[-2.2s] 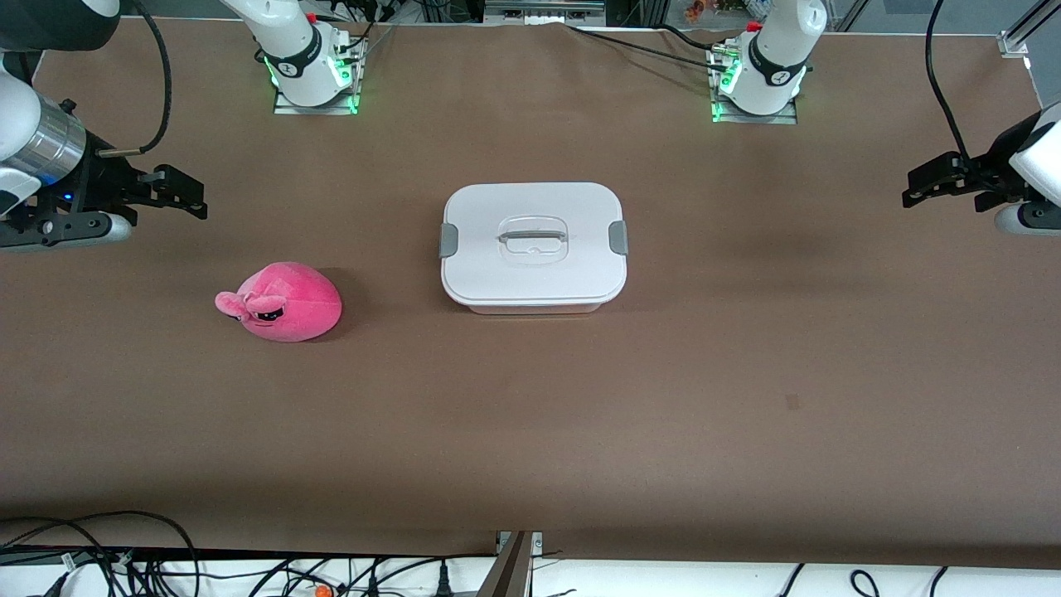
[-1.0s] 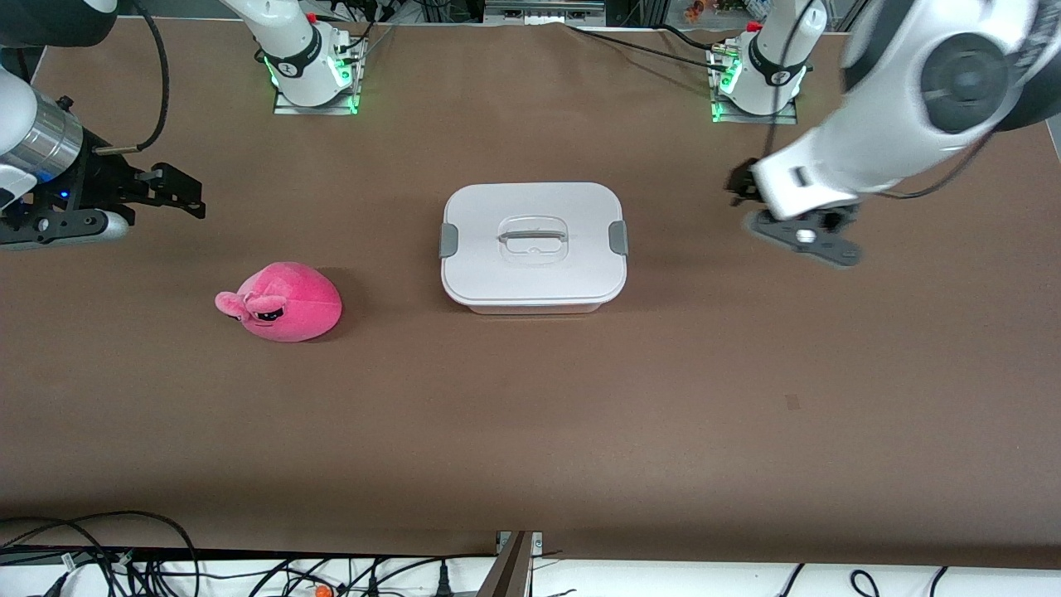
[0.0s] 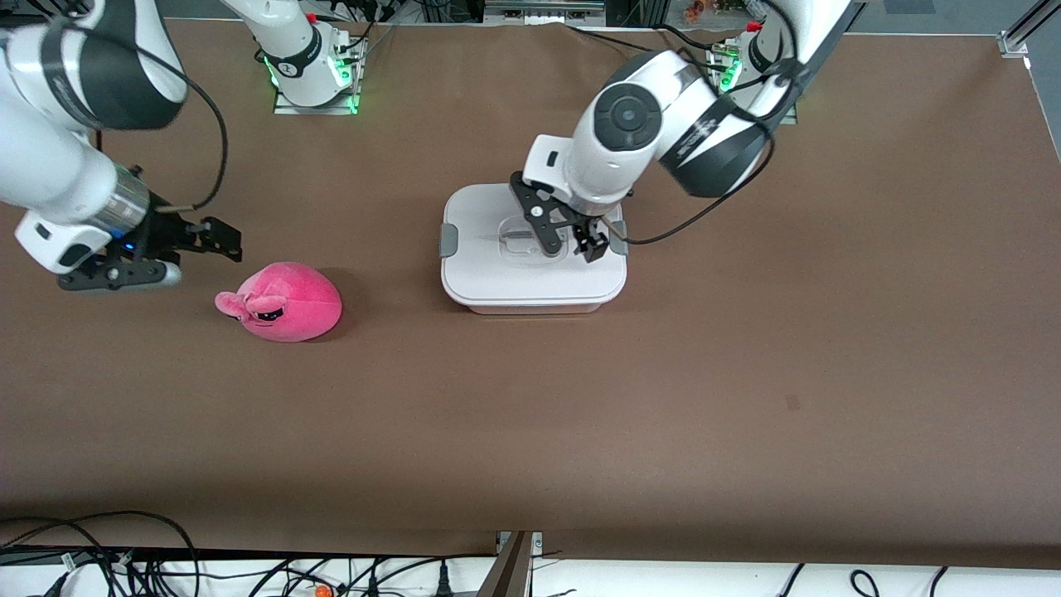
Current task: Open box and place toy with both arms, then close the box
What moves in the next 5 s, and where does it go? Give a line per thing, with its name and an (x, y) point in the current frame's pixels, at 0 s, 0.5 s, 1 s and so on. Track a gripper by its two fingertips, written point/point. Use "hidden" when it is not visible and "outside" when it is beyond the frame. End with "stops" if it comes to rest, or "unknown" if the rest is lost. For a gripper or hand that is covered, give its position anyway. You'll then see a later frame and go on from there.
white box lid with grey latches: (532, 244) (532, 244) (532, 244) (532, 244) (535, 243) (565, 259) (687, 314) (740, 330) (781, 339) (788, 341) (792, 342)
pink plush toy: (285, 302) (285, 302) (286, 303) (288, 305) (290, 308) (289, 307) (273, 294) (339, 253) (417, 209) (461, 215) (486, 226)
robot's left gripper: (554, 204)/(578, 249) (530, 200)/(542, 244) (530, 206)/(539, 249) (531, 220)/(535, 241) (533, 231)/(534, 234) (556, 235)/(557, 239) (687, 302)/(689, 305) (782, 327)/(786, 330) (805, 330)/(808, 333) stops
robot's right gripper: (181, 263)/(238, 259) (219, 292)/(269, 288) (237, 291)/(284, 287) (242, 295)/(289, 292) (253, 305)/(289, 303) (261, 306)/(278, 304) (247, 295)/(253, 294) (299, 269)/(305, 266) (431, 194)/(436, 189) (476, 204)/(479, 198) (503, 208)/(504, 203)

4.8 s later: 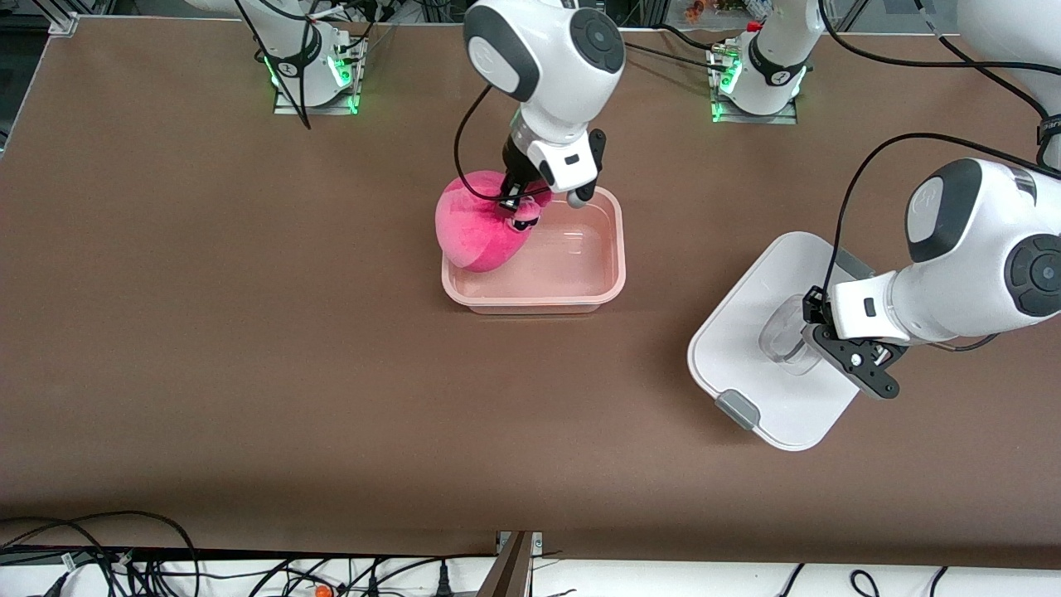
white box lid with grey latches: (789, 342) (796, 342) (797, 343) (761, 330) (695, 305) (629, 280) (562, 244) (529, 225) (527, 228) (529, 233) (531, 237)
pink plush toy: (486, 222) (489, 234) (498, 251) (502, 259) (506, 260) (509, 261) (516, 261) (522, 260) (524, 260) hidden hidden
robot's left gripper: (807, 331)/(810, 333) (812, 331)/(816, 334) (815, 332)/(818, 335) (816, 332)/(820, 335) (793, 329)/(796, 332) (665, 285)/(667, 289) (557, 224)/(558, 228) (522, 204)/(522, 207) (529, 217)/(528, 220) (528, 222)/(528, 225) (530, 227)/(530, 231)
robot's right gripper: (501, 205)/(503, 200) (502, 217)/(504, 212) (513, 240)/(513, 235) (517, 261)/(520, 236) (418, 278)/(451, 235) (284, 250)/(343, 209) (149, 180)/(219, 155) (120, 173)/(190, 171) (115, 198)/(181, 196) (123, 197)/(188, 194) (124, 197)/(189, 194)

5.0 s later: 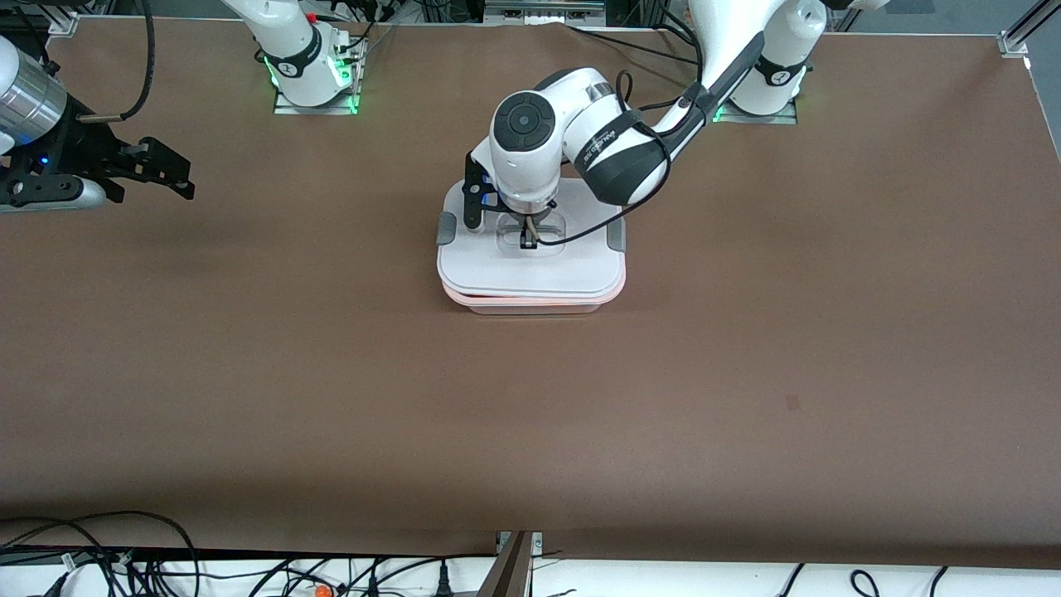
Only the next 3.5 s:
robot's left gripper: (530, 227)/(530, 231) (532, 230)/(532, 234) (532, 233)/(532, 236) (531, 234)/(532, 238) (532, 239)/(532, 243) (528, 233)/(532, 261) (651, 264)/(684, 315) (836, 298)/(905, 337)

